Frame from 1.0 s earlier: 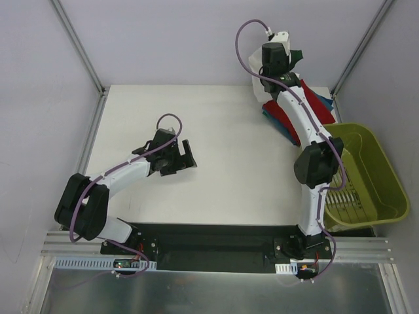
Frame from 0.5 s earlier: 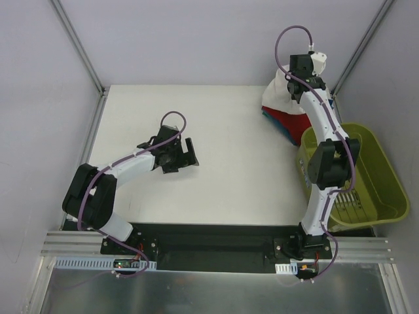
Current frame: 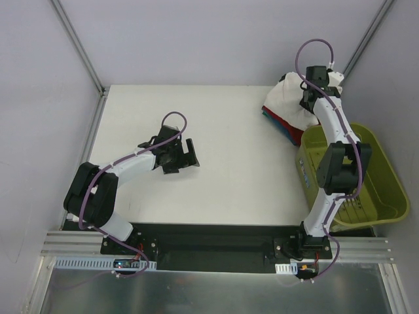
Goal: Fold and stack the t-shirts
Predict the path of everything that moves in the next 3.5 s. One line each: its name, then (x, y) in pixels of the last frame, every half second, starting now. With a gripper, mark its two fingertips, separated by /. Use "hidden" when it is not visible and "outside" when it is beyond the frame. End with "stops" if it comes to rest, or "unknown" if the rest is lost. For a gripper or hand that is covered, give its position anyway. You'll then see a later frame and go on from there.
robot's left gripper: (179, 170)/(199, 164) (180, 170)/(199, 164) (180, 170)/(199, 164) (179, 167)/(199, 161) (168, 165)/(189, 159) (150, 178)/(171, 170) (145, 184)/(167, 175) (142, 182)/(164, 172)
robot's right gripper: (310, 106)/(314, 109) (306, 104)/(325, 116) (297, 92)/(318, 99) (298, 104)/(314, 116) (300, 92)/(321, 102) (264, 166)/(285, 167) (258, 184)/(278, 187) (259, 183)/(279, 187)

